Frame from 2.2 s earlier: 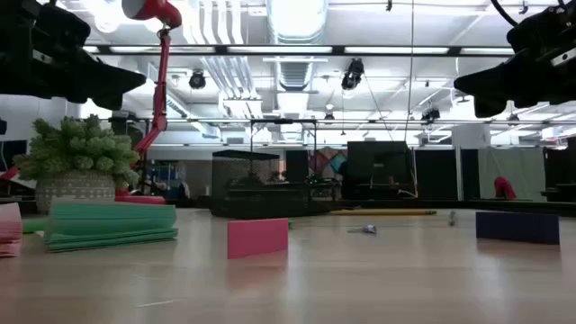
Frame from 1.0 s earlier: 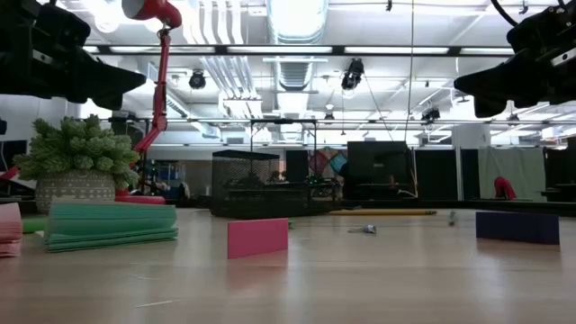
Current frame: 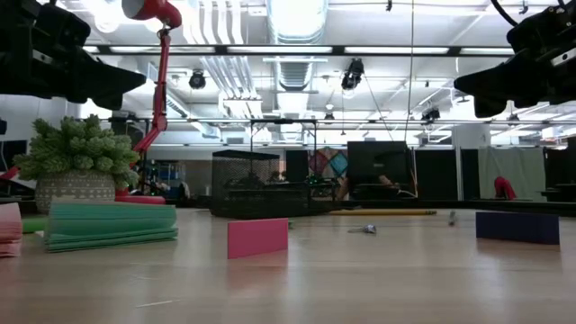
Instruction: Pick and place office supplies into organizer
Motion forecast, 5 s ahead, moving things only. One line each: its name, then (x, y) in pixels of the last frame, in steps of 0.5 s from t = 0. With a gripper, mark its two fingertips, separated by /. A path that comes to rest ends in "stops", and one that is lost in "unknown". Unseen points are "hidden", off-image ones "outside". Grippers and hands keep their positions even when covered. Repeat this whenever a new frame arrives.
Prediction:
robot's left gripper: (143, 90)/(143, 90) (143, 90)/(143, 90) (143, 90)/(143, 90) (143, 90)/(143, 90) (143, 89)/(143, 89) (153, 65)/(153, 65) (168, 61)/(164, 57) (173, 60)/(169, 56) (174, 61)/(170, 58) (172, 49)/(169, 44) (174, 52)/(170, 48)
robot's right gripper: (455, 86)/(455, 86) (455, 86)/(455, 86) (455, 86)/(455, 86) (455, 86)/(455, 86) (453, 71)/(453, 71) (451, 56)/(446, 59) (438, 47)/(433, 55) (402, 50)/(401, 56) (387, 114)/(384, 109) (392, 134)/(387, 134) (393, 158)/(387, 157)

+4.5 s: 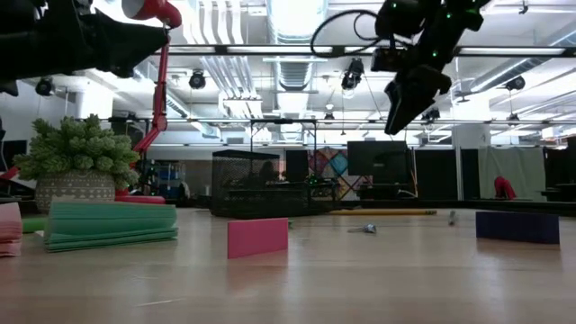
robot's left gripper: (172, 49)/(169, 44) (174, 52)/(170, 48) (174, 53)/(170, 49) (176, 61)/(173, 57) stops
robot's right gripper: (392, 134)/(387, 134) (393, 158)/(387, 157) (383, 184)/(377, 182) (386, 201)/(379, 199) (388, 206)/(380, 205) (386, 214)/(378, 212) (385, 214)/(378, 212) (387, 217)/(381, 215) (388, 217)/(385, 217) (388, 218)/(388, 218) (394, 210)/(394, 210)

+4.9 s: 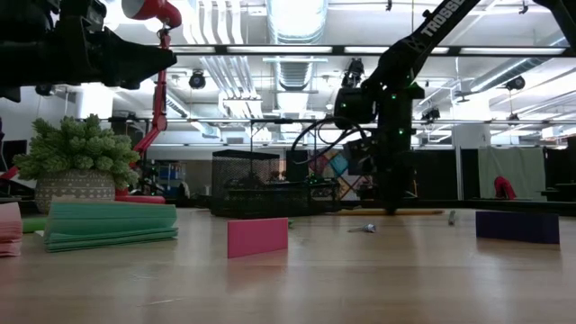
yellow pencil: (386, 212) (375, 188) (364, 164) (345, 138) (298, 102) (273, 77) (268, 82) (263, 87) (262, 89) (260, 87) (258, 78)
robot's right gripper: (392, 213)/(392, 213) (398, 208)/(397, 208) (391, 182)/(391, 182) (339, 134)/(339, 134) (292, 97)/(292, 97) (268, 76)/(268, 76) (254, 89)/(254, 89) (256, 95)/(256, 95) (259, 85)/(259, 85) (260, 92)/(260, 92) (256, 70)/(256, 70)

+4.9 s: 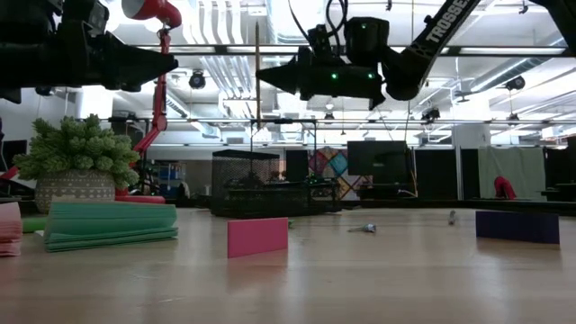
yellow pencil: (258, 75) (256, 91) (254, 107) (252, 123) (250, 138) (249, 143) (249, 143) hidden (222, 159) stops
robot's right gripper: (256, 74)/(256, 74) (247, 84)/(247, 84) (251, 104)/(251, 104) (251, 124)/(251, 124) (250, 140)/(250, 140) (249, 143)/(249, 143) (248, 143)/(248, 143) (248, 143)/(249, 144) (248, 143)/(249, 144) (248, 119)/(249, 121) (279, 97)/(276, 98)

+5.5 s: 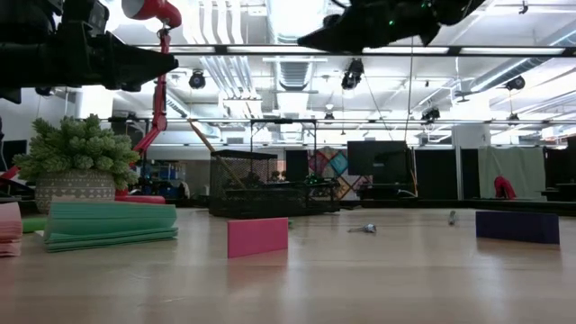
robot's right gripper: (304, 42)/(299, 43) (331, 53)/(321, 53) (357, 88)/(343, 86) (407, 125)/(392, 126) (454, 170)/(437, 171) (454, 196)/(435, 193) (456, 204)/(435, 201) (456, 208)/(433, 204) (456, 217)/(433, 212) (464, 223)/(440, 219) (464, 220)/(444, 219)

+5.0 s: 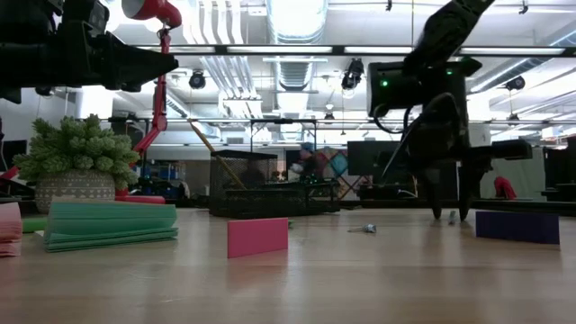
pale green pencil: (452, 218) (452, 218) (451, 218) (449, 218) (449, 217) (448, 217) (448, 217) (429, 204) (380, 174) (342, 139) (288, 95)
robot's right gripper: (464, 220)/(444, 219) (467, 230)/(448, 230) (464, 230)/(449, 230) (456, 230)/(453, 230) (454, 228)/(453, 228) (447, 219)/(446, 219) (447, 218)/(446, 218) (426, 206)/(426, 206) (377, 174)/(377, 174) (338, 134)/(337, 134) (285, 91)/(285, 91)

